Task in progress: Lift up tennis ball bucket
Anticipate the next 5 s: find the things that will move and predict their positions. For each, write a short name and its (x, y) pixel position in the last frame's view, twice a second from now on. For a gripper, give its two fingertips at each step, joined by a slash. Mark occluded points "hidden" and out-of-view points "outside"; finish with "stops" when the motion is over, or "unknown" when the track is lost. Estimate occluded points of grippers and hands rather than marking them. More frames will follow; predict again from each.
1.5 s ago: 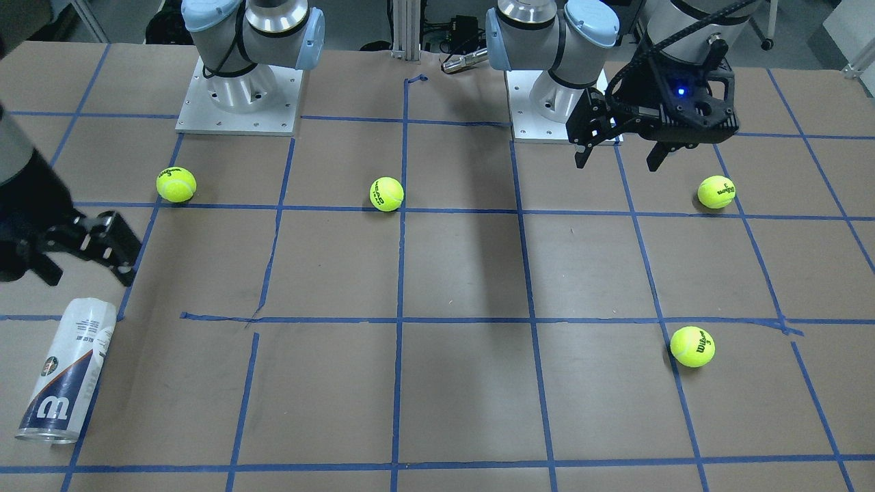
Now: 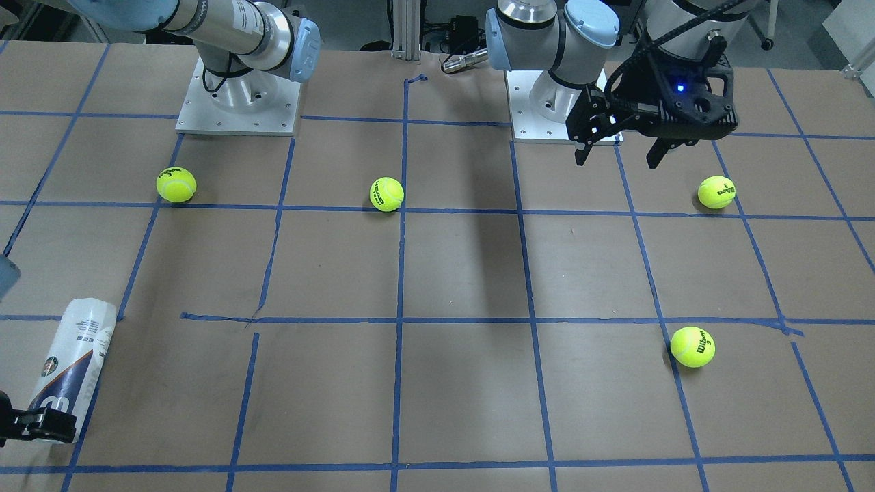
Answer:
white tennis ball can: (68, 370) (73, 370) (81, 367) (161, 340) (239, 324) (316, 326) (392, 329) (444, 334) (448, 345) stops
robot's left gripper: (646, 165)/(581, 163) (646, 165)/(580, 163) (646, 165)/(580, 163) (646, 164)/(580, 162) (654, 162)/(588, 160) (691, 162)/(625, 163) (731, 160)/(667, 162) (730, 160)/(665, 162) (727, 164)/(663, 165) (712, 183)/(651, 182) (658, 250)/(608, 247)
robot's right gripper: (66, 438)/(4, 441) (79, 435)/(19, 438) (91, 430)/(40, 433) (137, 407)/(83, 417) (324, 360)/(277, 387) (453, 328)/(430, 364) (495, 305)/(497, 341) (500, 310)/(509, 344) (494, 308)/(501, 351) (428, 304)/(414, 357) (314, 248)/(267, 301)

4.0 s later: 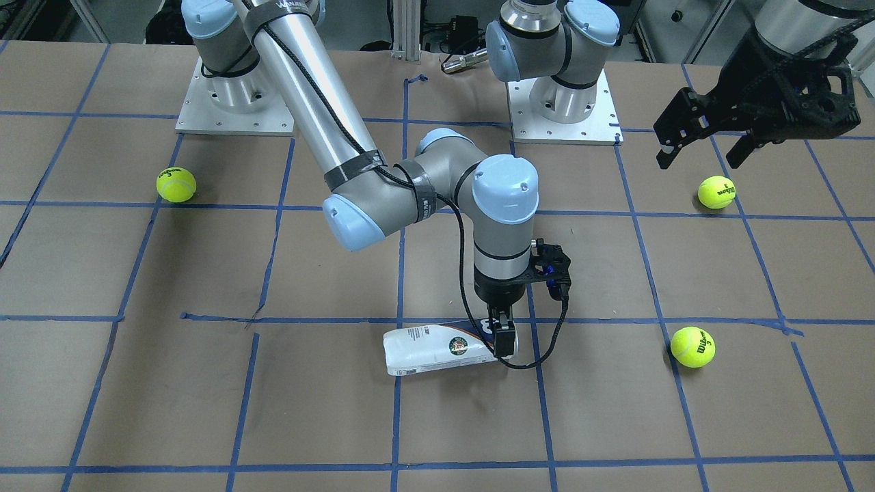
white tennis ball can: (448, 346) (449, 344) (450, 343) (450, 343) (450, 343) (450, 343) (450, 343) (454, 347) (468, 358) (482, 370) (488, 367)
robot's left gripper: (727, 164)/(663, 166) (710, 185)/(649, 184) (657, 255)/(607, 251) (612, 306)/(572, 305) (560, 328)/(525, 329) (528, 328)/(494, 329) (508, 328)/(474, 329) (490, 329)/(462, 329) (480, 344)/(467, 348) (497, 372)/(496, 373) (533, 383)/(531, 384)
robot's right gripper: (493, 308)/(499, 352) (423, 303)/(407, 356) (308, 243)/(260, 296) (261, 184)/(191, 219) (248, 173)/(167, 186) (232, 180)/(152, 180) (227, 189)/(152, 188) stops

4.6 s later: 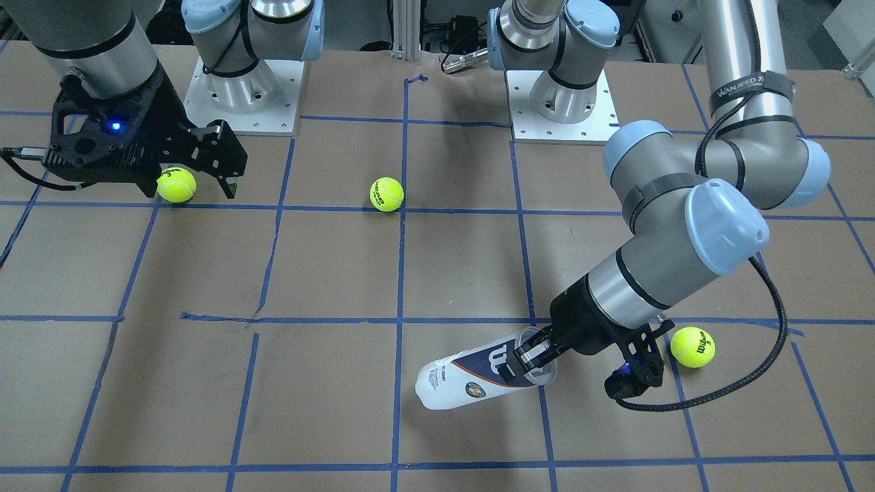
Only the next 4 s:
white tennis ball can: (484, 372) (489, 366) (495, 361) (500, 356) stops
robot's left gripper: (503, 375)/(502, 376) (533, 380)/(531, 381) (500, 359)/(497, 359) (486, 354)/(483, 354) (488, 353)/(473, 350) (504, 339)/(444, 329) (563, 265)/(490, 261) (656, 232)/(589, 238) (676, 214)/(610, 216)

